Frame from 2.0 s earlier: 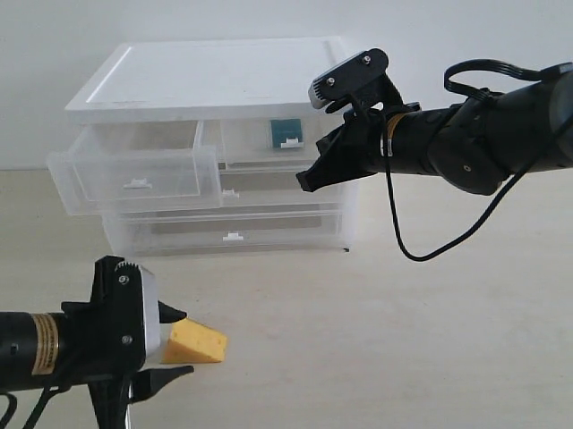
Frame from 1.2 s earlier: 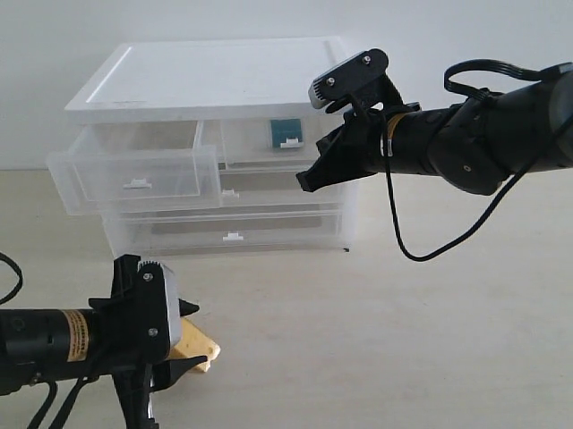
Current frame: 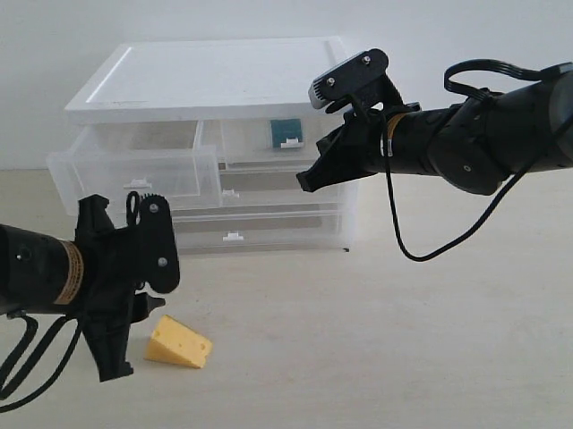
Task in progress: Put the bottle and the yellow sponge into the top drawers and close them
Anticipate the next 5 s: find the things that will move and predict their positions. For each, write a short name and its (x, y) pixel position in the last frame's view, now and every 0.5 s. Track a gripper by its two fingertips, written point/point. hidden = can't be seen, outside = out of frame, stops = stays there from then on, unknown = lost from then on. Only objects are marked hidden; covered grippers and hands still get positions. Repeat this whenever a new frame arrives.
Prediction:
yellow wedge sponge: (177, 343) (177, 343) (178, 343) (179, 342) (180, 342) (164, 285) (148, 189) (141, 133) (148, 140) (155, 147) (166, 141)
small clear plastic drawer: (139, 168) (139, 168) (139, 168) (139, 168) (139, 168) (139, 168) (139, 168) (139, 169) (140, 170) (140, 171) (149, 158)
robot's left gripper: (154, 278)/(159, 308) (141, 247)/(157, 292) (177, 306)/(179, 365) (184, 308)/(173, 369) (166, 323)/(156, 359) (155, 285)/(150, 323) (101, 97)/(106, 142) (117, 94)/(122, 133) (97, 47)/(112, 114) (134, 165)/(137, 167) (142, 154)/(145, 154)

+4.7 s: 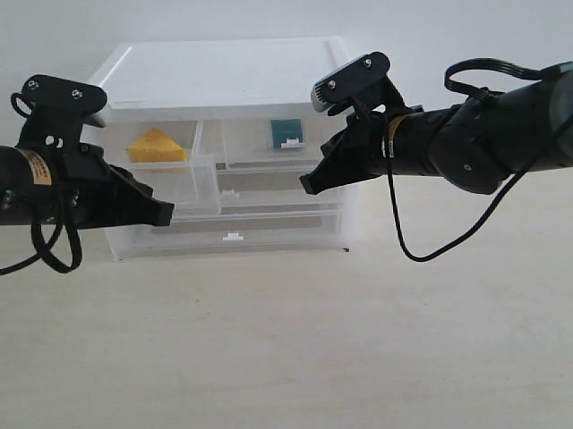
yellow wedge sponge: (158, 149) (172, 136) stops
small clear plastic drawer: (141, 172) (155, 148) stops
robot's left gripper: (146, 196)/(149, 197) (153, 137)/(156, 137) (153, 130)/(156, 130) (90, 109)/(94, 110) outside outside outside outside outside outside outside
robot's right gripper: (326, 152)/(327, 152) (326, 152)/(327, 152) (326, 151)/(326, 151) (326, 150)/(326, 150) (346, 109)/(346, 108) outside outside outside stops

